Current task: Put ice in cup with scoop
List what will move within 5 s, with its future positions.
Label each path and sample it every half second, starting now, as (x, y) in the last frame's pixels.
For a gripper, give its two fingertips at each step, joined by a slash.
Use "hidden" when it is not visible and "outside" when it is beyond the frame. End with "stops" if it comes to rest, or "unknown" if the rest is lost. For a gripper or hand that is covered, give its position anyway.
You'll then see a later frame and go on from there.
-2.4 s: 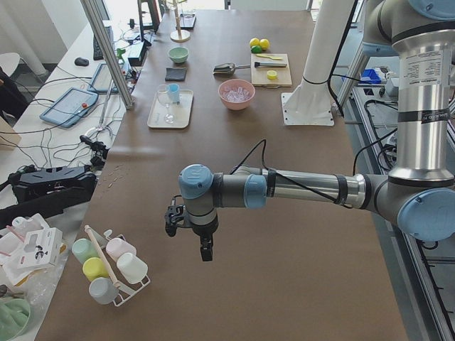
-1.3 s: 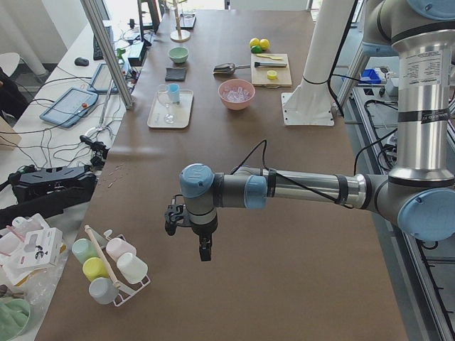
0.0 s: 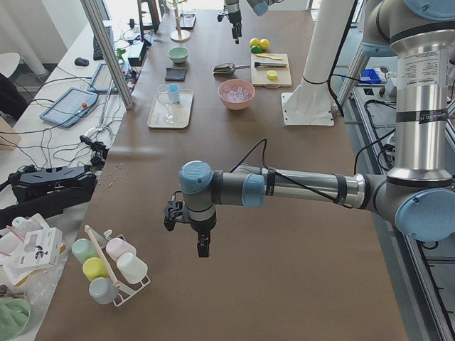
robot's left gripper: (206, 254)/(208, 229) (205, 250)/(208, 225) (205, 234)/(210, 211) (210, 210)/(218, 189) (214, 187)/(226, 170) (222, 169)/(238, 156) (229, 153)/(247, 146) (229, 131)/(246, 128) (225, 121)/(241, 126) (227, 118)/(243, 121) (231, 115)/(247, 117)
robot's right gripper: (239, 43)/(242, 36) (241, 53)/(242, 46) (246, 63)/(246, 55) (246, 68)/(246, 60) (246, 69)/(246, 62) (247, 69)/(247, 63) stops

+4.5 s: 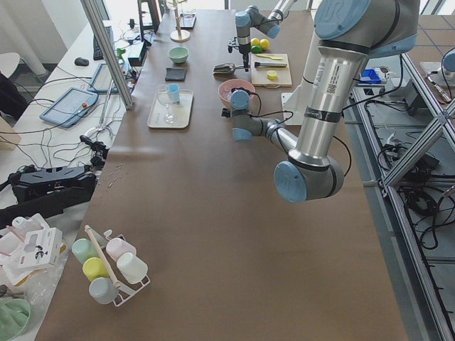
metal scoop: (227, 69) (227, 69) (227, 69) (220, 61) (212, 51) (208, 47) (209, 47) (213, 47) (220, 50) (230, 55) (240, 60)
robot's left gripper: (227, 117)/(243, 120) (231, 115)/(247, 117) (232, 116)/(248, 118) (227, 112)/(243, 113) (226, 112)/(242, 113) (227, 113)/(243, 114) (227, 112)/(243, 113) stops
robot's right gripper: (248, 70)/(248, 66) (248, 70)/(248, 67) (247, 69)/(247, 67) (247, 68)/(247, 66) (238, 55)/(237, 53) (226, 42)/(225, 40) (227, 39)/(225, 38) (228, 34)/(226, 33) (234, 33)/(231, 32) (244, 32)/(241, 32) (251, 38)/(248, 37)

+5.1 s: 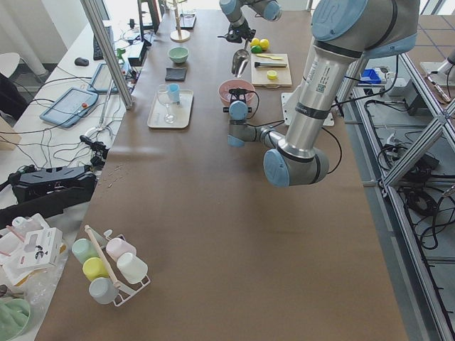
metal scoop: (241, 61) (241, 65) (241, 68) (241, 72) (241, 74) (240, 76) (239, 78) (238, 81) stops
robot's right gripper: (252, 39)/(249, 38) (256, 42)/(253, 42) (253, 47)/(250, 46) (253, 49)/(250, 48) (254, 52)/(251, 51) (253, 53)/(250, 52) (253, 56)/(250, 55) (251, 59)/(248, 59) (249, 62)/(246, 61) stops

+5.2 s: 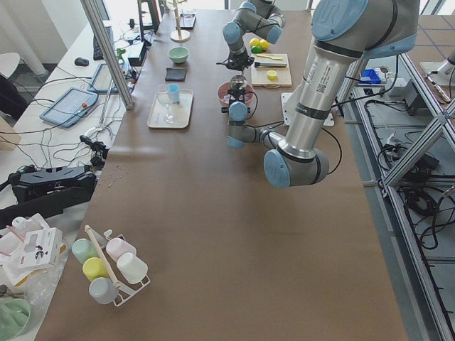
metal scoop: (239, 82) (239, 82) (239, 82) (239, 82) (238, 81) (239, 80) (239, 74) (228, 65) (211, 56) (202, 58) (193, 60)
robot's left gripper: (226, 110)/(242, 110) (226, 110)/(241, 111) (225, 111)/(241, 111) (224, 111)/(240, 111) (224, 112)/(239, 112) (224, 113)/(240, 114) (223, 113)/(239, 114) (222, 114)/(238, 114) (218, 116)/(234, 116) (216, 123)/(233, 121) (212, 139)/(229, 134)
robot's right gripper: (249, 65)/(245, 65) (248, 68)/(245, 67) (248, 68)/(245, 67) (247, 67)/(244, 66) (246, 69)/(242, 68) (246, 68)/(243, 68) (245, 64)/(242, 63) (239, 58)/(236, 58) (225, 53)/(223, 51) (219, 52)/(217, 51) (215, 54)/(213, 52)

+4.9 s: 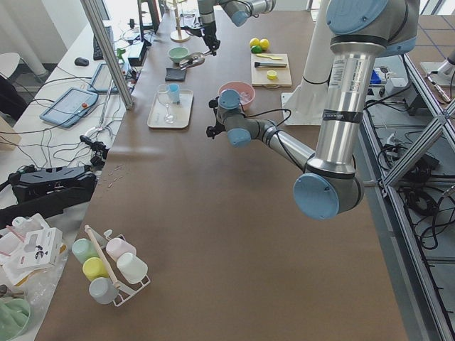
metal scoop: (194, 60) (188, 64) (186, 67) (186, 68) (186, 69) (186, 70) (186, 70) (186, 70) (190, 67) (194, 63) (199, 58)
robot's left gripper: (213, 136)/(230, 132) (204, 156)/(221, 149) (191, 177)/(207, 168) (192, 193)/(204, 178) (199, 205)/(204, 185) (197, 208)/(201, 186) (197, 209)/(199, 187) (197, 209)/(198, 187) (197, 211)/(199, 188) (199, 214)/(199, 191) (201, 221)/(200, 197)
robot's right gripper: (216, 53)/(214, 52) (209, 56)/(207, 55) (209, 56)/(207, 54) (208, 55)/(206, 54) (207, 55)/(206, 53) (208, 53)/(206, 52) (208, 53)/(206, 52) (208, 53)/(206, 52) (207, 53)/(206, 52) (210, 51)/(208, 50) (221, 45)/(220, 43)

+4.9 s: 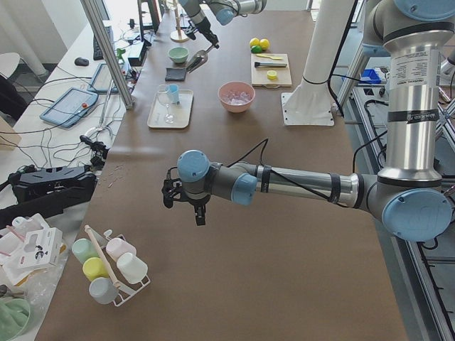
metal scoop: (198, 60) (204, 48) (208, 44) (213, 47) (220, 57) (221, 61) (222, 64) stops
robot's right gripper: (219, 46)/(217, 45) (228, 37)/(227, 35) (230, 34)/(229, 33) (235, 45)/(235, 44) (242, 58)/(242, 56) (243, 63)/(243, 61) (243, 64)/(243, 62) (243, 65)/(243, 63) (243, 66)/(243, 64) stops

